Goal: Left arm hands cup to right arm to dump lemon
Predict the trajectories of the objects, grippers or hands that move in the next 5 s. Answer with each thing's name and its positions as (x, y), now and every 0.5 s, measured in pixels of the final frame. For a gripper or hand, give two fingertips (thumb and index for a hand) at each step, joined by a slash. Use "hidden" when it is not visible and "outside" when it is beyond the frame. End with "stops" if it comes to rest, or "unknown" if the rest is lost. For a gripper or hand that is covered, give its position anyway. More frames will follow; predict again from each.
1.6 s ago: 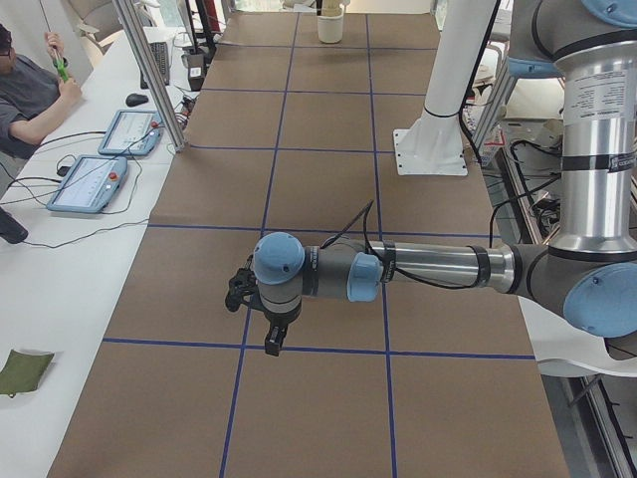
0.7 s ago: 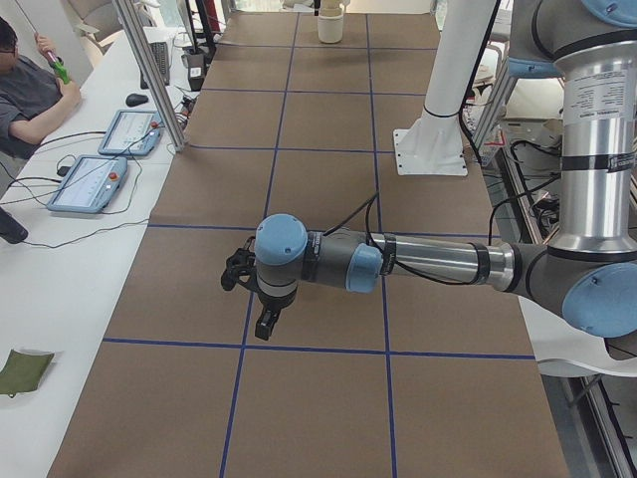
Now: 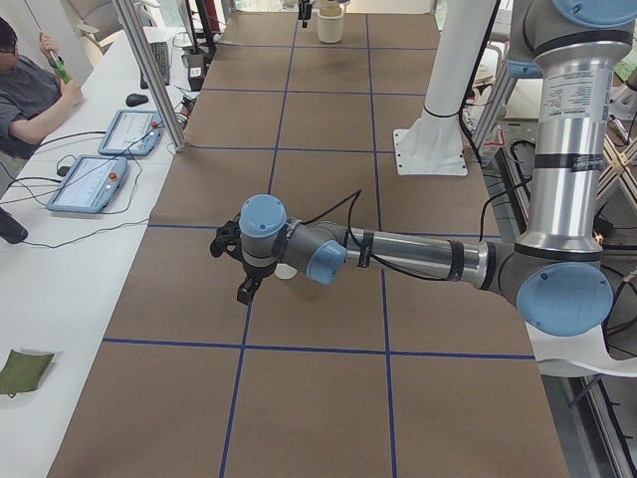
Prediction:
white cup: (286, 263) (286, 263) (286, 263) (285, 261) (285, 257) (284, 253) (268, 213) (251, 168) (244, 131) (249, 112) (256, 105)
green-handled reacher tool: (48, 47) (51, 47) (54, 48) (56, 47) (57, 47) (58, 46) (58, 45) (59, 44) (67, 43) (76, 42) (77, 43)
human hand on the left: (45, 41)/(41, 36) (48, 41)/(44, 36) (50, 42)/(48, 36) (52, 42)/(50, 36) (53, 42)/(51, 37) (55, 43)/(53, 38) (55, 42)/(54, 37) (56, 42)/(55, 37) (65, 41)/(68, 37) (73, 41)/(81, 38) (74, 41)/(81, 38)
robot's left gripper: (249, 298)/(267, 269) (266, 280)/(278, 253) (273, 273)/(280, 248) (277, 268)/(280, 256) (278, 268)/(280, 262) (278, 259)/(279, 258) (261, 225)/(261, 224) (248, 174)/(248, 173) (249, 130)/(249, 129) (252, 112)/(251, 111) (256, 105)/(255, 104)
robot's right gripper: (304, 28)/(300, 20) (300, 39)/(294, 32) (299, 42)/(293, 35) (299, 42)/(293, 35) (299, 42)/(293, 35) (298, 41)/(291, 34) (289, 45)/(279, 39) (274, 52)/(263, 44) (272, 68)/(260, 57) (278, 81)/(267, 67) (289, 92)/(278, 75)

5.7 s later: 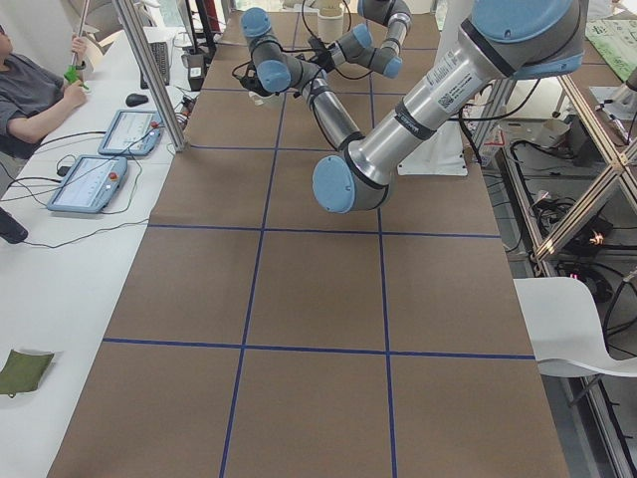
white cup: (266, 95) (271, 91) (277, 88) (282, 85) (282, 84) (283, 83) (283, 81) (283, 79) (282, 78) (283, 72) (285, 61)
green-handled reacher tool: (78, 45) (71, 44) (64, 44) (59, 44) (64, 45) (68, 45) (66, 46) (51, 48) (51, 48) (59, 46) (80, 42)
human hand on the left: (76, 42)/(82, 39) (68, 42)/(72, 38) (61, 43)/(62, 37) (55, 43)/(55, 37) (60, 44)/(60, 38) (64, 44)/(65, 39) (62, 45)/(62, 40) (47, 45)/(42, 41) (46, 43)/(41, 39) (55, 43)/(53, 38) (76, 44)/(83, 40)
human hand on the right: (72, 83)/(83, 83) (69, 81)/(80, 81) (67, 78)/(77, 78) (65, 77)/(75, 77) (67, 78)/(77, 78) (69, 79)/(79, 79) (70, 80)/(80, 80) (66, 83)/(76, 82) (63, 82)/(73, 81) (62, 80)/(72, 78) (64, 76)/(74, 73)
robot's left gripper: (278, 94)/(277, 94) (286, 88)/(286, 88) (290, 87)/(289, 86) (293, 85)/(292, 85) (295, 83)/(294, 83) (296, 83)/(294, 82) (303, 83)/(287, 74) (288, 89)/(269, 72) (269, 130)/(259, 107) (252, 186)/(253, 162) (247, 241)/(259, 218)
robot's right gripper: (293, 96)/(283, 77) (293, 96)/(282, 77) (292, 94)/(281, 75) (291, 95)/(281, 75) (291, 95)/(281, 75) (290, 95)/(281, 76) (290, 94)/(281, 76) (291, 94)/(281, 77) (289, 93)/(281, 77) (288, 88)/(280, 74) (291, 74)/(284, 60)

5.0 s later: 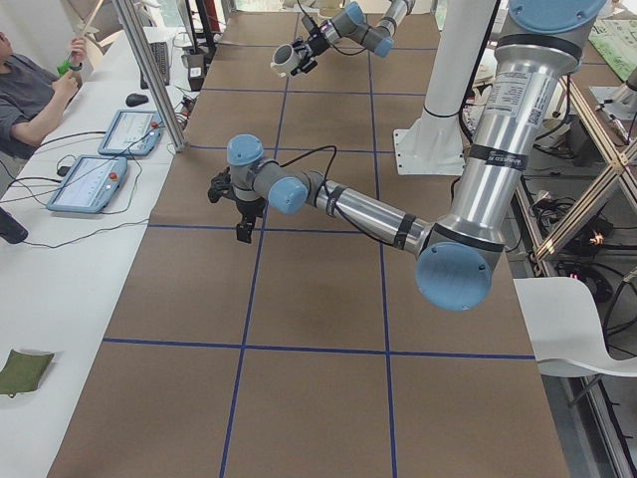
white cup: (285, 61) (292, 44) (299, 27) (309, 17) (319, 10) (326, 5) stops
green-handled reacher tool: (80, 42) (83, 43) (86, 44) (88, 46) (90, 47) (90, 47) (85, 44) (75, 43) (63, 41) (55, 39) (52, 39)
human hand on the left: (76, 44)/(83, 40) (78, 46)/(84, 42) (80, 47)/(86, 44) (81, 48)/(89, 45) (82, 48)/(92, 46) (80, 47)/(91, 46) (75, 44)/(86, 43) (68, 44)/(75, 42) (61, 45)/(61, 41) (55, 45)/(52, 39) (52, 45)/(49, 39)
human hand on the right: (64, 76)/(74, 73) (67, 77)/(78, 74) (71, 78)/(81, 76) (73, 79)/(85, 79) (75, 79)/(88, 81) (75, 79)/(88, 82) (73, 77)/(85, 82) (73, 75)/(84, 80) (73, 74)/(85, 78) stops
robot's right gripper: (291, 74)/(284, 60) (297, 52)/(292, 40) (303, 35)/(299, 26) (309, 26)/(307, 23) (319, 14)/(318, 15) (328, 0)/(327, 8) outside/(331, 3) outside/(333, 3) outside outside outside

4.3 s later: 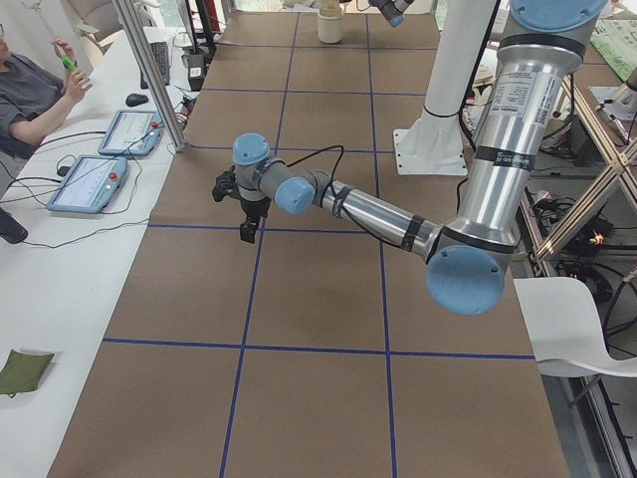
white cup: (329, 1) (329, 1) (329, 1) (329, 1) (328, 1) (323, 2) (318, 3) (309, 5) (294, 10) (280, 19) (272, 47)
robot's right gripper: outside outside outside outside outside outside (327, 5)/(321, 7) (312, 8)/(306, 6) (296, 15)/(289, 12) (285, 28)/(277, 24) (281, 61)/(272, 56)

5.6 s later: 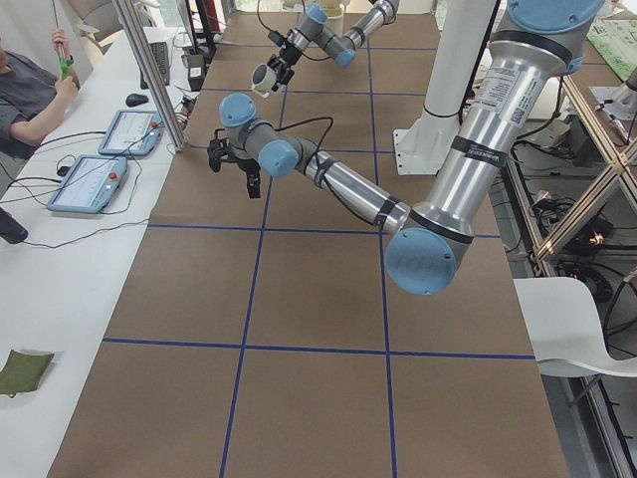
white cup: (264, 80) (257, 93) (250, 107) (253, 110) (256, 112) stops
green-handled reacher tool: (59, 42) (52, 44) (46, 46) (47, 46) (49, 43) (50, 37) (51, 31) (46, 27) (38, 24) (33, 21) (32, 20)
human hand on the left: (56, 37)/(57, 31) (49, 39)/(47, 34) (42, 42)/(37, 37) (43, 42)/(39, 37) (43, 42)/(39, 37) (42, 42)/(38, 37) (41, 43)/(37, 38) (40, 42)/(37, 35) (39, 40)/(36, 30) (39, 38)/(36, 27) (41, 36)/(37, 24)
human hand on the right: (61, 80)/(72, 77) (59, 82)/(70, 80) (58, 84)/(69, 83) (60, 84)/(70, 81) (66, 83)/(76, 82) (75, 82)/(85, 84) (85, 81)/(95, 86) stops
robot's left gripper: (257, 197)/(257, 172) (252, 145)/(242, 123) (254, 118)/(239, 100) (259, 116)/(244, 99) (261, 113)/(255, 105) (263, 114)/(257, 107) (264, 117)/(258, 109) (266, 118)/(260, 110) (268, 119)/(262, 111) (268, 120)/(263, 113) (266, 118)/(266, 117)
robot's right gripper: (273, 90)/(264, 81) (263, 107)/(255, 95) (259, 119)/(252, 106) (263, 123)/(256, 109) (265, 124)/(258, 111) (269, 127)/(262, 114) stops

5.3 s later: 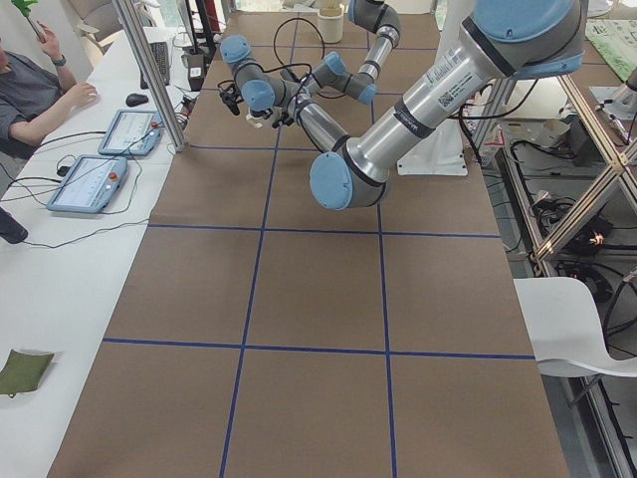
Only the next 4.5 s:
white cup: (259, 114) (259, 114) (259, 114) (259, 114) (261, 117) (263, 121) (267, 131) (271, 155) (271, 193) (272, 230)
robot's left gripper: (267, 118)/(266, 117) (267, 118)/(266, 117) (266, 118)/(266, 117) (266, 118)/(265, 117) (263, 120)/(263, 119) (262, 122)/(261, 121) (268, 134)/(267, 133) (271, 152)/(271, 151) (264, 186)/(264, 185) (258, 231)/(259, 230)
robot's right gripper: (273, 126)/(263, 110) (274, 125)/(264, 108) (282, 121)/(271, 105) (296, 117)/(284, 101) (298, 100)/(286, 85) (280, 85)/(270, 71) (270, 70)/(263, 57) (268, 62)/(264, 50) (267, 39)/(263, 28) (267, 23)/(264, 14)

